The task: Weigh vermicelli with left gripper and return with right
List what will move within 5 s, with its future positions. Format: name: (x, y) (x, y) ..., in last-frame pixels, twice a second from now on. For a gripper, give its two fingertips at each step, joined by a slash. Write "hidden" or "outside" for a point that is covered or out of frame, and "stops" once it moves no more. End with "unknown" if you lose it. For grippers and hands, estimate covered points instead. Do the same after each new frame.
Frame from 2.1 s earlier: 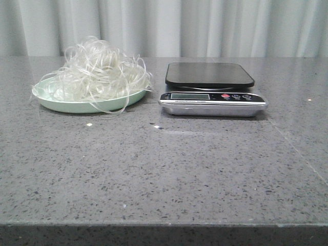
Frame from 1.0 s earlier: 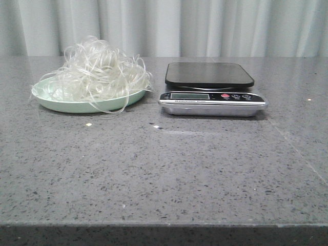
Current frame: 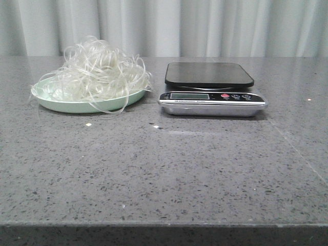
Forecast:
white vermicelli bundle: (97, 75) (97, 75) (97, 75) (98, 77) (103, 73) (138, 59) (203, 46) (205, 56) stops
pale green plate: (91, 93) (91, 93) (91, 93) (91, 93) (93, 92) (97, 91) stops
left gripper: outside outside outside (71, 54)/(112, 58) (85, 62)/(117, 66) (124, 38)/(142, 41) (184, 22)/(201, 22) (184, 36)/(212, 37) outside outside outside

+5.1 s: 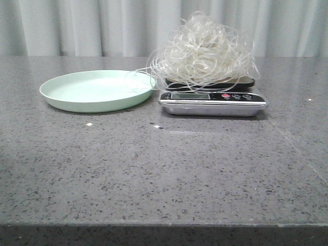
white vermicelli bundle: (205, 55) (205, 55) (205, 55) (205, 55) (205, 55) (205, 55) (205, 56) (204, 58) (185, 51) (125, 37) (105, 72)
right gripper: outside outside outside outside outside outside outside (187, 46)/(218, 44) (194, 46)/(213, 46) outside (98, 47)/(123, 45)

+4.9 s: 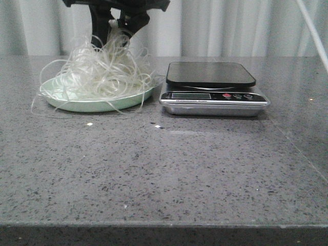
right gripper: (99, 51)/(118, 49) (95, 37)/(135, 35) outside outside outside outside outside outside outside outside outside

